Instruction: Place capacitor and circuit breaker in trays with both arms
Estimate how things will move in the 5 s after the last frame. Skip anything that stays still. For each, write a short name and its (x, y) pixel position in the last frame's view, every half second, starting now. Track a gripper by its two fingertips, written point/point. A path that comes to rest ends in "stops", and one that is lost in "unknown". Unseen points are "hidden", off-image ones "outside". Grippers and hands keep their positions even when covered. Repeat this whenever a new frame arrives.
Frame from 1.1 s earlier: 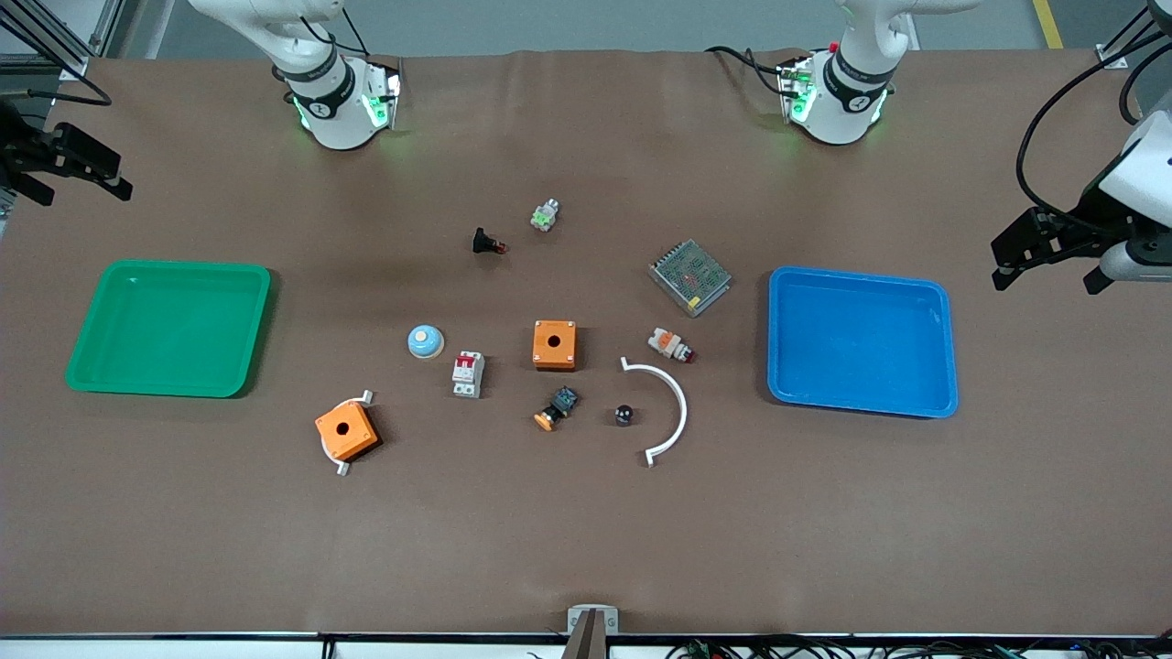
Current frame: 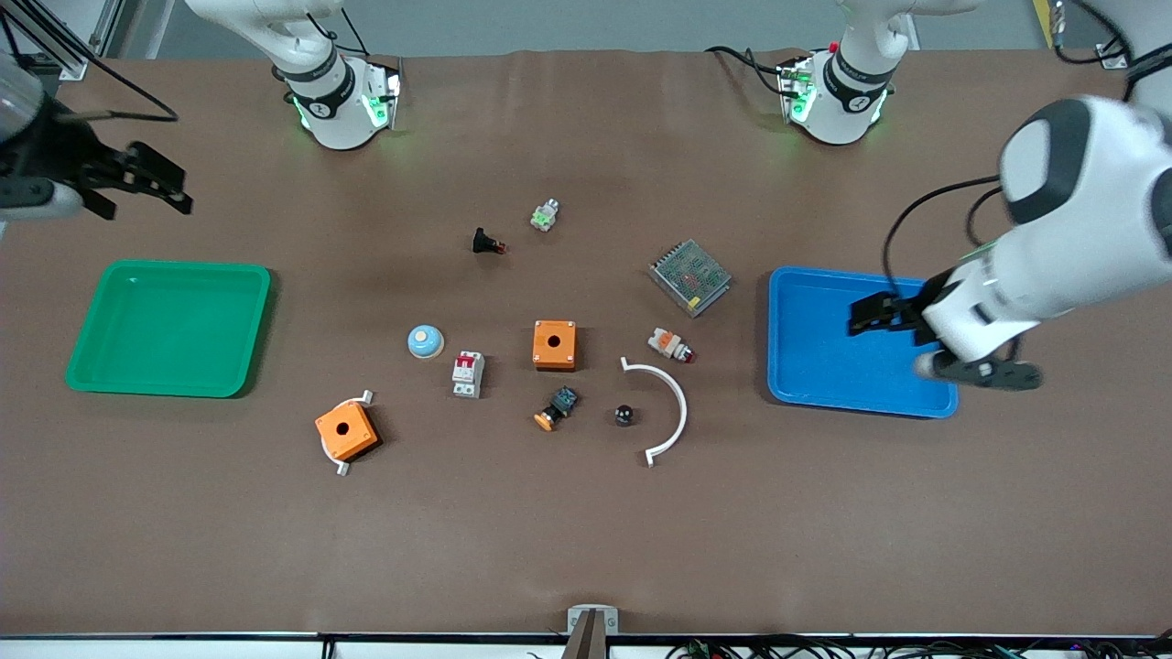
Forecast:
white and red circuit breaker: (469, 373) (469, 373) (469, 373) (469, 373) (469, 373) (469, 373) (457, 369) (388, 355) (244, 340) (181, 329) (193, 317)
small black cylindrical capacitor: (623, 416) (623, 416) (623, 416) (623, 416) hidden hidden hidden hidden hidden (756, 427) (885, 377)
robot's left gripper: (847, 332)/(907, 340) (707, 372)/(762, 369) (634, 409)/(682, 400) (607, 415)/(653, 407) (601, 412)/(644, 406) (611, 424)/(646, 418) (606, 422)/(636, 418) (611, 423)/(630, 420) (637, 439)/(655, 435) (752, 434)/(771, 429) (885, 382)/(905, 382)
robot's right gripper: (122, 216)/(192, 211) (272, 294)/(335, 289) (383, 340)/(436, 337) (427, 360)/(475, 360) (442, 368)/(487, 370) (453, 372)/(484, 373) (458, 373)/(478, 373) (382, 345)/(405, 346) (226, 337)/(251, 338) (164, 331)/(187, 327) (175, 317)/(196, 310)

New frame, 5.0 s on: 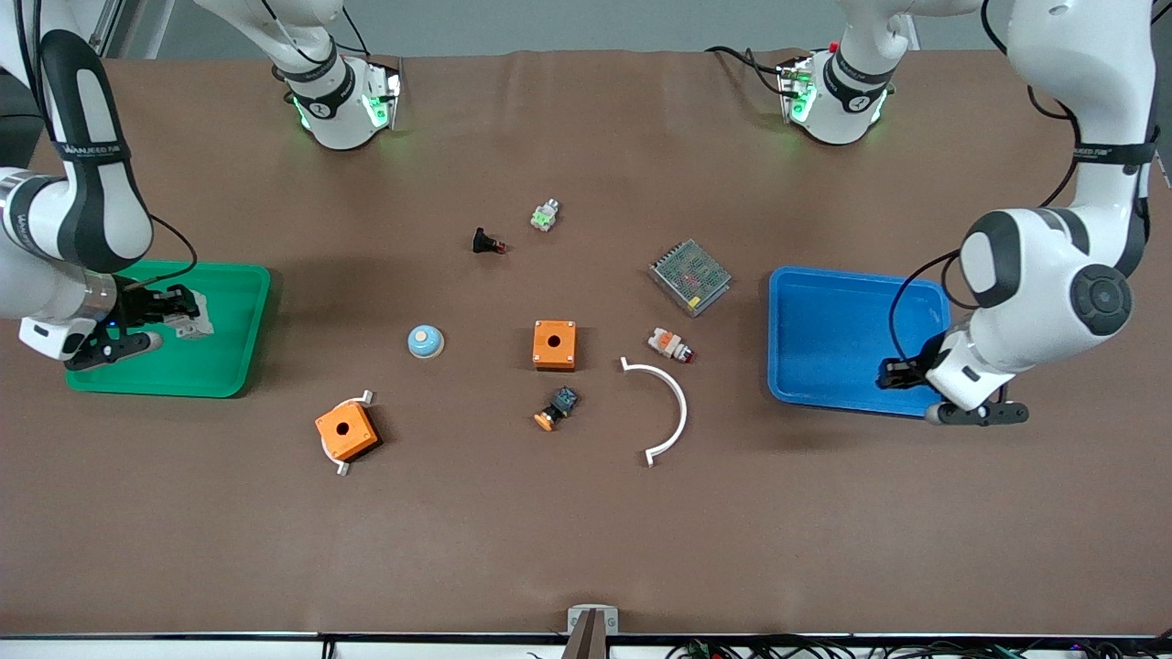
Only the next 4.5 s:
small black cylindrical capacitor: (886, 379) (867, 348) (858, 343) stops
robot's left gripper: (881, 386)/(900, 385) (863, 348)/(881, 348) (853, 346)/(871, 346) (865, 373)/(912, 375) (934, 390)/(997, 388) (1003, 357)/(1081, 353) (1028, 339)/(1112, 334) (1040, 313)/(1124, 306) (1076, 287)/(1169, 281) (1091, 248)/outside
robot's right gripper: (173, 317)/(194, 311) (190, 322)/(209, 315) (191, 330)/(212, 322) (175, 333)/(217, 311) (171, 342)/(225, 318) (187, 297)/(251, 283) (107, 239)/(176, 235) (98, 220)/(168, 217) (73, 212)/(143, 212) (70, 212)/(139, 212)

